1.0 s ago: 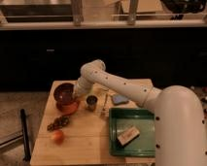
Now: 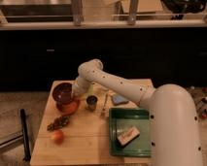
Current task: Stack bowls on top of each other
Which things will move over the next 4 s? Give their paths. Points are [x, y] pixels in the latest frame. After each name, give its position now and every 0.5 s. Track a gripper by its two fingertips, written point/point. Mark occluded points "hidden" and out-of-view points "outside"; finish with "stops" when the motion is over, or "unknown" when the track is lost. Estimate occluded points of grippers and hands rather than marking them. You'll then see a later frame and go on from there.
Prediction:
dark maroon bowl: [64, 93] [63, 93] [64, 94] [64, 95] [66, 97] [67, 99] [69, 101] stops
robot's right gripper: [74, 97]/[72, 97] [73, 97]/[72, 97] [74, 97]/[72, 97] [74, 97]/[72, 97] [77, 96]/[70, 97] [83, 96]/[65, 97] [83, 96]/[65, 97] [83, 95]/[64, 96] [84, 92]/[64, 91]

